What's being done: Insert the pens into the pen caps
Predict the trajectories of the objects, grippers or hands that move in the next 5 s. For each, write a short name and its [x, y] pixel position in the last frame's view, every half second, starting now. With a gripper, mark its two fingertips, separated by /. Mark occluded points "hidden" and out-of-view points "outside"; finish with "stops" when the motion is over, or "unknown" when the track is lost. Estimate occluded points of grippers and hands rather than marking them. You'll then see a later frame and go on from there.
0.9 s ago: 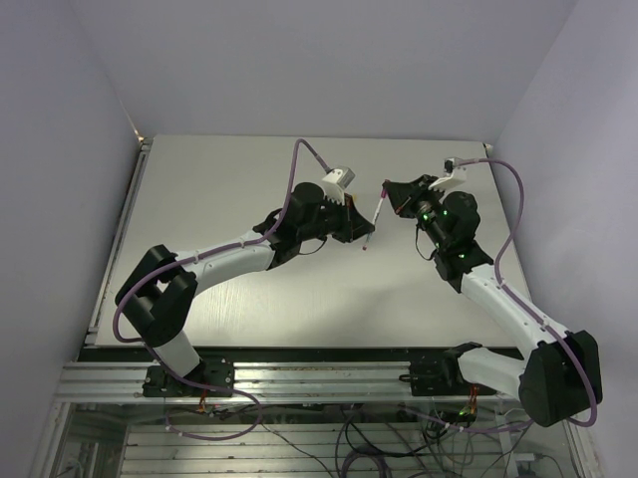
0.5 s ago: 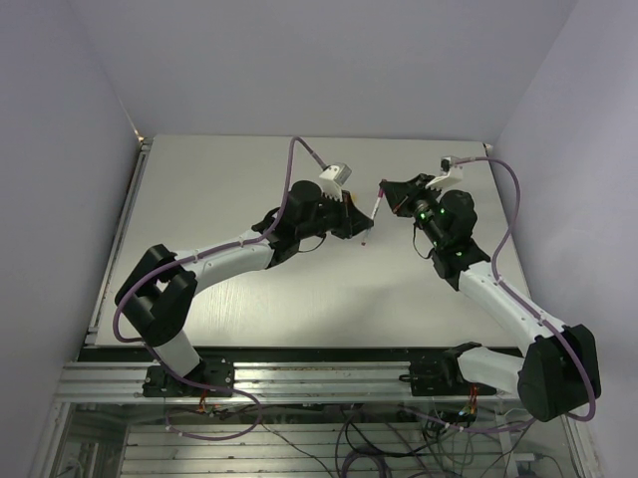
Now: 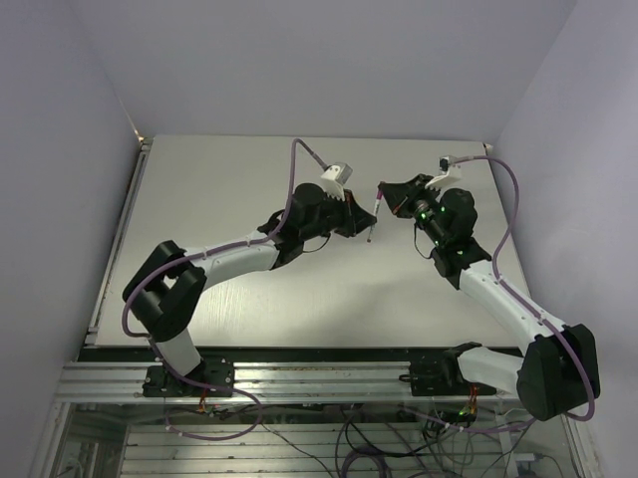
white pen with magenta cap: [375, 213] [371, 211] [367, 209] [349, 206] [306, 203] [286, 212] stops
robot's left gripper: [374, 218]/[374, 218] [374, 219]/[374, 219] [370, 218]/[370, 218] [351, 213]/[351, 213] [311, 218]/[311, 218] [285, 216]/[285, 216] [289, 217]/[289, 217] [284, 220]/[290, 220] [277, 214]/[288, 213] [261, 196]/[272, 194] [211, 197]/[223, 193]
robot's right gripper: [381, 186]/[382, 186] [382, 190]/[383, 190] [376, 191]/[378, 191] [368, 185]/[381, 188] [395, 181]/[412, 187] [404, 192]/[421, 199] [404, 195]/[421, 202] [403, 197]/[420, 204] [402, 197]/[419, 204] [437, 198]/[451, 206] [472, 221]/[486, 238]

